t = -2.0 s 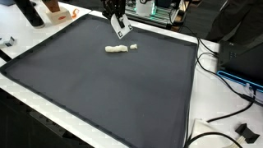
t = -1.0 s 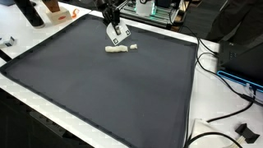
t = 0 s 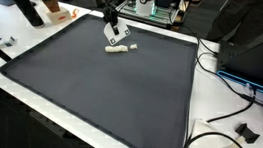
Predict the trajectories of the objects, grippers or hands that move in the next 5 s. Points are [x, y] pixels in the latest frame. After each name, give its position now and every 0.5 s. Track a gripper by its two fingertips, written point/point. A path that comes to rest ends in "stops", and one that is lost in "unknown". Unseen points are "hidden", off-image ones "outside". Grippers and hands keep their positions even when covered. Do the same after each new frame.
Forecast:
white dough scraper with markers: [117, 32] [117, 28] [116, 24] [114, 19] [114, 17] [112, 20] [110, 23] [109, 26] [107, 29] [108, 31] [109, 32]
gripper: [117, 35]/[118, 35] [118, 31]/[118, 32] [114, 26]/[115, 27] [113, 21]/[113, 22] [113, 19]/[113, 20] [111, 23]/[111, 23] [108, 24]/[109, 25] [107, 27]/[107, 28] [107, 30]/[107, 31] [108, 32]/[109, 33] [109, 34]/[109, 34]

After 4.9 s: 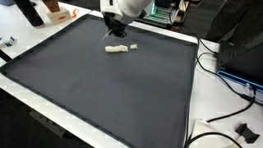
white dough scraper with markers: [109, 32] [108, 34] [106, 32] [110, 26] [113, 22] [114, 19] [117, 20] [121, 29] [123, 34] [122, 39] [122, 44]
gripper: [109, 33]/[109, 34] [108, 35]/[108, 36] [106, 33]/[107, 33] [108, 28]/[109, 28] [114, 23]/[114, 24] [115, 20]/[115, 20] [117, 22]/[117, 22] [121, 31]/[122, 32] [123, 36]/[124, 36] [122, 41]/[122, 41] [121, 47]/[122, 47]

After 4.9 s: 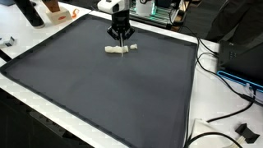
white dough scraper with markers: [122, 44] [121, 45] [121, 43] [121, 43] [121, 44] [121, 49] [121, 53] [120, 50] [120, 41] [121, 36] [123, 40]
long white dough roll: [116, 49] [116, 49] [116, 49] [116, 48] [116, 49] [116, 51] [117, 53] [116, 52] [117, 47] stops
short white dough chunk: [125, 49] [125, 49] [125, 47] [124, 46] [125, 47] [125, 51] [125, 54] [125, 52] [125, 44] [125, 40] [127, 43]
gripper: [121, 46]/[122, 46] [121, 48]/[122, 48] [120, 45]/[121, 45] [120, 43]/[121, 43] [121, 47]/[121, 46] [121, 52]/[122, 52] [121, 55]/[122, 55] [120, 52]/[121, 52] [120, 42]/[121, 42] [122, 37]/[122, 37] [123, 42]/[123, 42]

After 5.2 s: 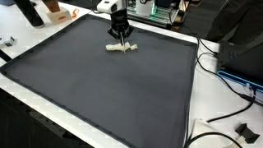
white dough scraper with markers: [123, 43] [123, 49] [123, 53] [123, 50] [123, 44] [124, 42] [125, 39] [126, 34] [127, 23] [127, 17] [126, 11]
short white dough chunk: [127, 46] [127, 49] [128, 52] [128, 52] [129, 51] [131, 50] stops
gripper: [123, 45]/[123, 45] [123, 51]/[123, 51] [123, 55]/[124, 55] [123, 53]/[123, 53] [123, 45]/[124, 45] [125, 43]/[126, 42] [125, 41]/[125, 41] [125, 36]/[126, 36] [127, 24]/[128, 24] [127, 14]/[128, 14] [126, 10]/[127, 10]

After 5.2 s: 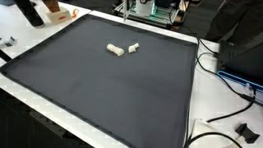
white dough scraper with markers: [126, 8] [124, 13] [125, 20] [125, 26] [124, 29] [123, 31] [122, 32] [122, 33] [124, 29] [121, 23] [117, 19]
gripper: [126, 10]/[127, 10] [123, 16]/[124, 16] [127, 24]/[127, 24] [127, 30]/[128, 30] [126, 32]/[127, 31] [125, 34]/[126, 34] [123, 35]/[124, 35] [123, 36]/[124, 36] [125, 31]/[125, 31] [121, 25]/[122, 25] [118, 18]/[118, 18]

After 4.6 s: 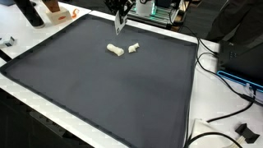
white dough scraper with markers: [120, 22] [117, 18] [111, 18] [107, 23] [106, 27] [106, 31] [108, 35] [109, 38] [110, 40] stops
gripper: [120, 23]/[121, 23] [117, 17]/[118, 17] [111, 18]/[112, 18] [105, 24]/[106, 24] [106, 29]/[106, 29] [106, 32]/[107, 33] [108, 36]/[108, 37] [109, 39]/[110, 39] [110, 40]/[111, 41] stops

